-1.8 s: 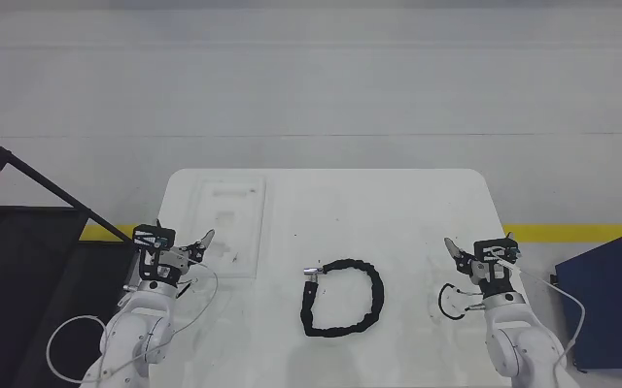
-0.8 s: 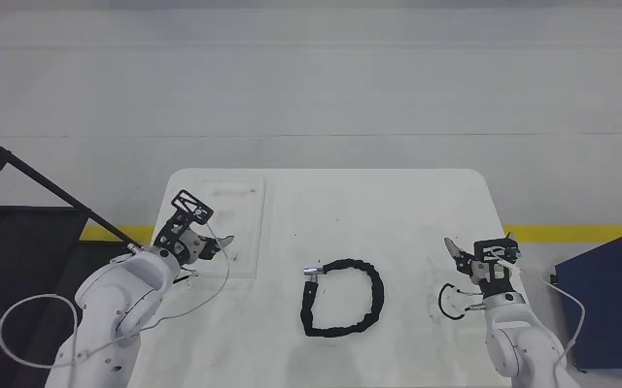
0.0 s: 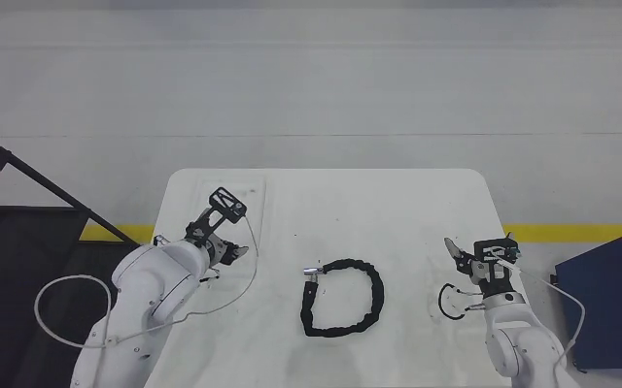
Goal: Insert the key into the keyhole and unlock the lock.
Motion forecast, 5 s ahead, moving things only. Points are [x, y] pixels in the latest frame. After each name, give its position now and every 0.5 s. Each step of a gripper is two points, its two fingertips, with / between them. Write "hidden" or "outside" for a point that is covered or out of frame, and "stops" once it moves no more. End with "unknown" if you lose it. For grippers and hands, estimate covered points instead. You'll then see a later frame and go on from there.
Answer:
robot's left gripper: [203, 214]/[250, 252] [207, 226]/[250, 266] [213, 228]/[254, 270] [217, 232]/[251, 268] [235, 246]/[238, 250] [230, 239]/[247, 258] [231, 244]/[244, 258] [233, 251]/[242, 261] [239, 256]/[240, 257] [223, 249]/[224, 249] [213, 233]/[213, 234]

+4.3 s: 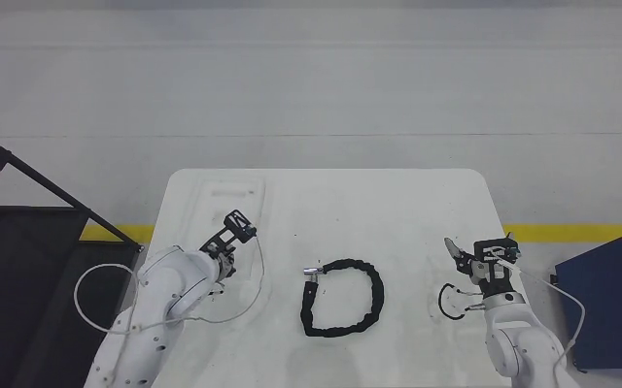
small metal key: hidden hidden [208, 264] [232, 265] [240, 246] stops
robot's left gripper: [232, 255]/[232, 255] [223, 231]/[223, 231] [198, 254]/[199, 254] [226, 262]/[226, 263] [230, 244]/[230, 244] stops
robot's right gripper: [443, 239]/[505, 232] [443, 239]/[505, 232] [443, 239]/[506, 232] [443, 239]/[505, 232] [443, 239]/[505, 232] [457, 217]/[526, 209] [379, 196]/[437, 151] [334, 247]/[355, 185] [317, 290]/[327, 231] [333, 280]/[342, 225] [332, 281]/[342, 226]

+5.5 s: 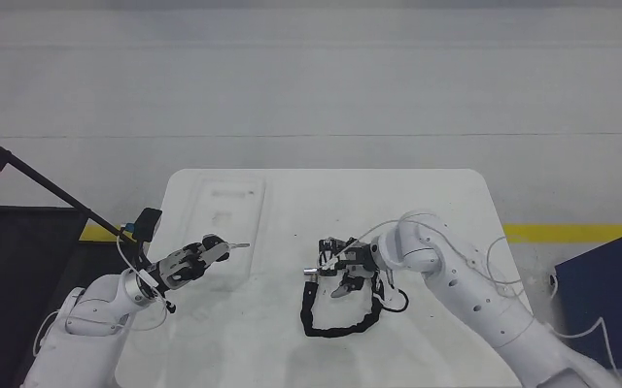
black chain lock with silver cylinder: [342, 298] [342, 298] [342, 298] [342, 298] [342, 298] [342, 298] [342, 296] [342, 289] [328, 301] [295, 311] [295, 314]
robot's right gripper: [335, 298]/[333, 241] [337, 297]/[332, 243] [330, 282]/[328, 257] [330, 281]/[327, 254] [331, 277]/[328, 254] [331, 275]/[329, 257] [332, 272]/[331, 264] [331, 253]/[331, 252] [310, 271]/[309, 270] [288, 286]/[287, 285] [289, 288]/[289, 287]

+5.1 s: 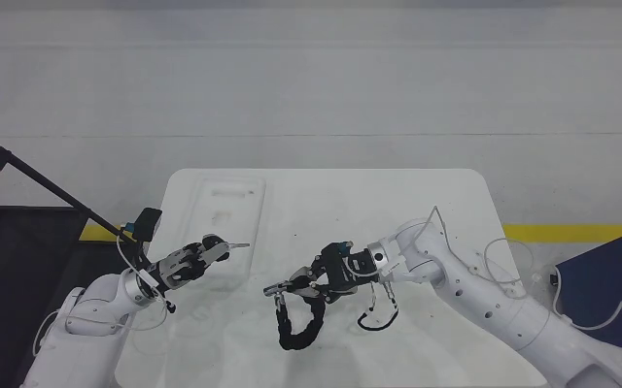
small metal key: [237, 245] [237, 245] [237, 245] [237, 245] [237, 245] [247, 243] [259, 247] [272, 252] [280, 259] stops
black chain lock with silver cylinder: [296, 314] [304, 305] [326, 297] stops
robot's left gripper: [229, 243]/[229, 243] [229, 243]/[229, 243] [229, 243]/[229, 243] [229, 243]/[229, 243] [229, 243]/[229, 243] [234, 240]/[234, 240] [262, 248]/[262, 248] [269, 254]/[269, 255] [266, 253]/[266, 253] [271, 255]/[271, 256] [272, 260]/[272, 260]
robot's right gripper: [289, 288]/[289, 287] [295, 280]/[295, 278] [328, 269]/[328, 268] [332, 278]/[332, 277] [327, 271]/[327, 270] stops

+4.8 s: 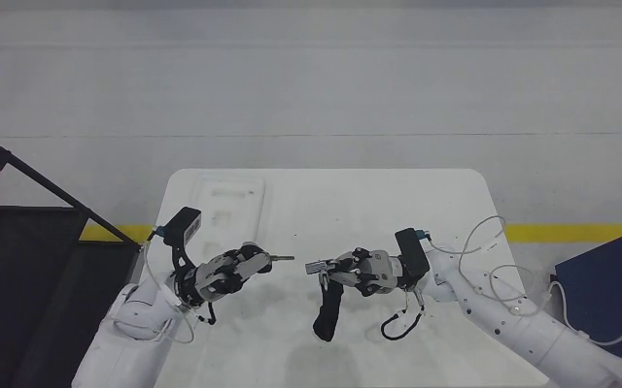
small metal key: [279, 258] [284, 268] [284, 268] [284, 268] [287, 268] [289, 269] [292, 269] stops
robot's left gripper: [269, 254]/[269, 255] [274, 264]/[274, 264] [274, 264]/[274, 264] [274, 264]/[274, 264] [274, 264]/[274, 264] [277, 262]/[277, 263] [282, 264]/[282, 265] stops
robot's right gripper: [327, 271]/[327, 269] [327, 271]/[327, 269] [327, 271]/[327, 269] [339, 259]/[338, 257] [327, 275]/[326, 273] [328, 269]/[328, 268] stops

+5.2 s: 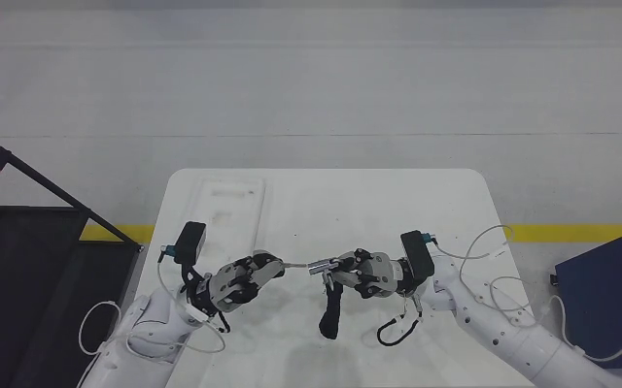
small metal key: [293, 265] [289, 265] [287, 263] [286, 262] [280, 259] [281, 262] [285, 270] [287, 276] [287, 272] stops
robot's left gripper: [282, 260]/[282, 261] [281, 261]/[281, 262] [279, 262]/[279, 262] [274, 259]/[274, 259] [269, 256]/[269, 256] [269, 255]/[269, 256] [272, 267]/[272, 268] [277, 272]/[277, 273] [276, 268]/[276, 268] stops

